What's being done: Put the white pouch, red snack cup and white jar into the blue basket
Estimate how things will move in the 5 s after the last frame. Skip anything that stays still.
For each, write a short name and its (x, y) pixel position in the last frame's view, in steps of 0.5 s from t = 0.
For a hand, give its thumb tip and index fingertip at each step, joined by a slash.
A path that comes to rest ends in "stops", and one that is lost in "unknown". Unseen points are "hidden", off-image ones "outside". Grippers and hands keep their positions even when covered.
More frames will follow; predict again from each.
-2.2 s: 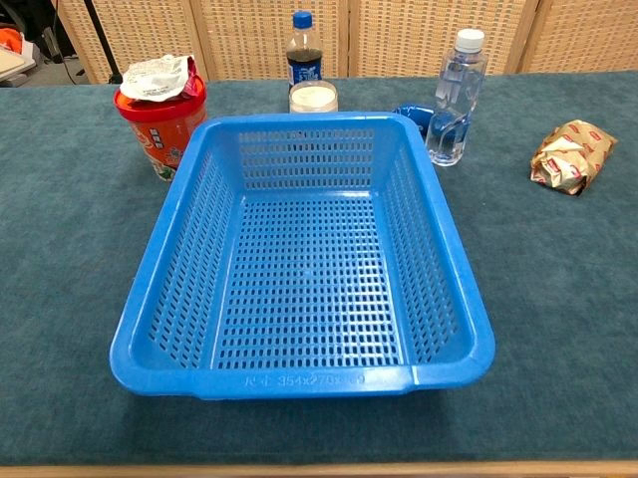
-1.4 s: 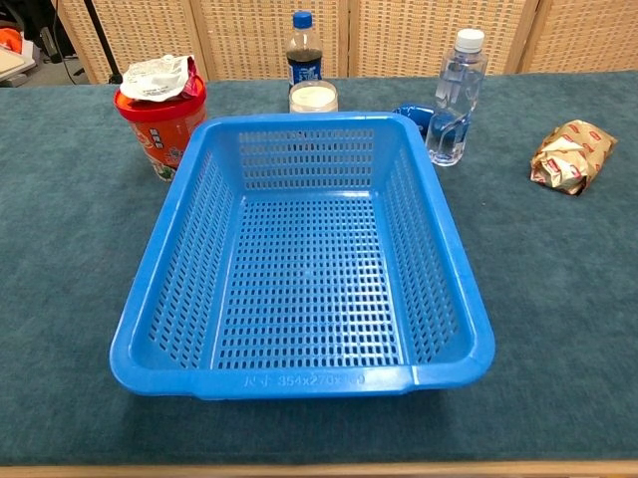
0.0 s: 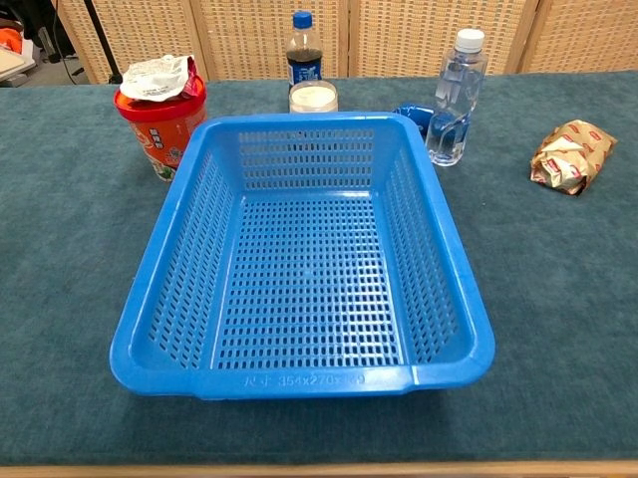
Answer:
white spouted pouch: (159, 79) (159, 79) (159, 79) (159, 79) (160, 78) (162, 77) (161, 77) (160, 76) (161, 76) (154, 66) (147, 54)
five-fingered robot hand: outside outside (77, 73)/(129, 8) (105, 88)/(160, 26) (120, 95)/(173, 39) (129, 102)/(183, 48) (130, 105)/(183, 54) (129, 101)/(178, 55) (134, 96)/(177, 55) (131, 69)/(161, 44) (127, 36)/(142, 28)

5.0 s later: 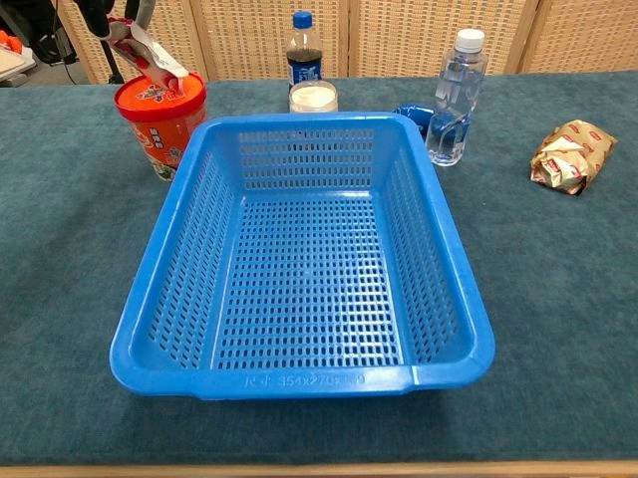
white spouted pouch: (147, 54) (143, 41) (151, 20) (198, 20) (241, 102) (268, 230) (258, 254) stops
five-fingered robot hand: (127, 36)/(142, 28) (118, 17)/(134, 8) outside outside outside (250, 66)/(300, 32) (193, 57)/(259, 0) (119, 49)/(193, 1) (95, 70)/(164, 10) (90, 89)/(158, 31) (92, 100)/(157, 45)

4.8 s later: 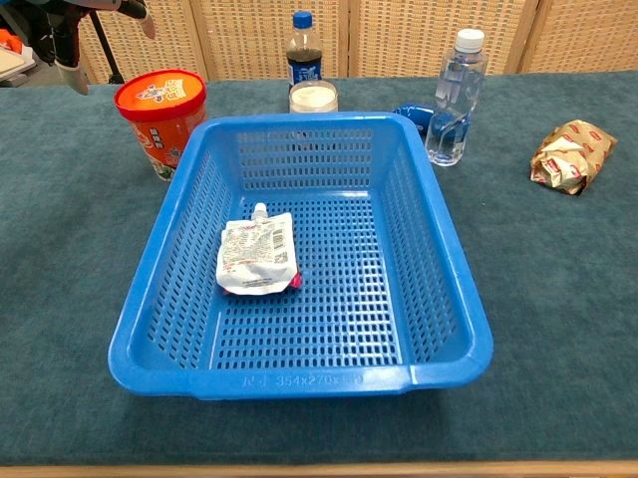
red snack cup: (165, 122) (165, 122) (165, 122) (166, 122) (165, 120) (163, 115) (166, 66) (225, 36) (296, 57) (324, 169) (335, 185)
five-fingered robot hand: (86, 94)/(152, 38) (102, 109)/(166, 57) (121, 115)/(180, 63) (131, 128)/(195, 74) (135, 129)/(200, 73) (134, 120)/(195, 65) (130, 69)/(193, 5) (172, 30)/(249, 0) (238, 56)/(321, 0) (241, 69)/(324, 0) (220, 52)/(299, 0)

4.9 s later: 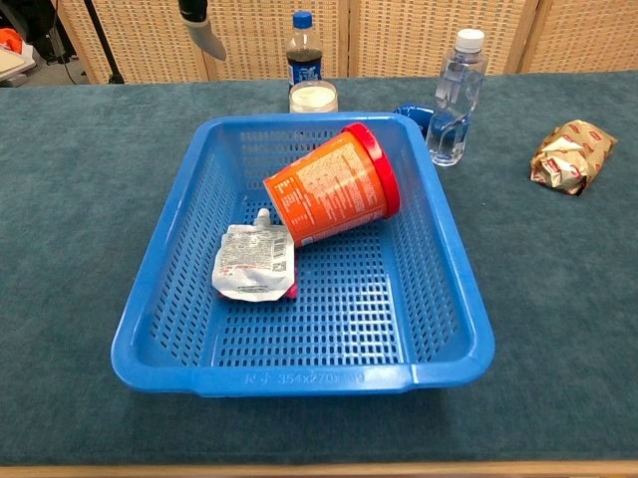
white-lidded jar: (314, 115) (314, 115) (314, 115) (314, 115) (314, 115) (314, 115) (310, 115) (304, 107) (313, 80) (327, 42) (288, 41)
five-fingered robot hand: (223, 58)/(304, 0) (204, 28)/(279, 0) (223, 54)/(279, 0) (246, 73)/(295, 24) (266, 92)/(311, 46) (281, 109)/(325, 66) (287, 118)/(326, 84) (283, 112)/(316, 78) (292, 82)/(329, 46) (297, 34)/(343, 12) (246, 32)/(309, 0)

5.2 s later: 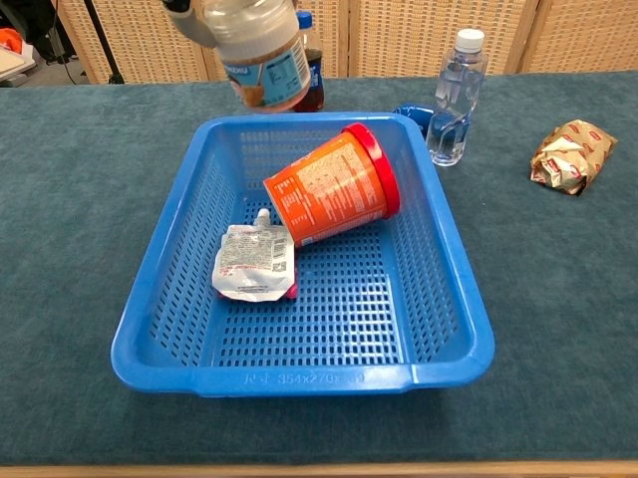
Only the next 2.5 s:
white-lidded jar: (258, 52) (234, 115) (237, 240) (253, 321) stops
five-fingered robot hand: (213, 45)/(284, 0) (183, 113)/(272, 80) (157, 145)/(274, 84) (136, 117)/(252, 29) outside outside

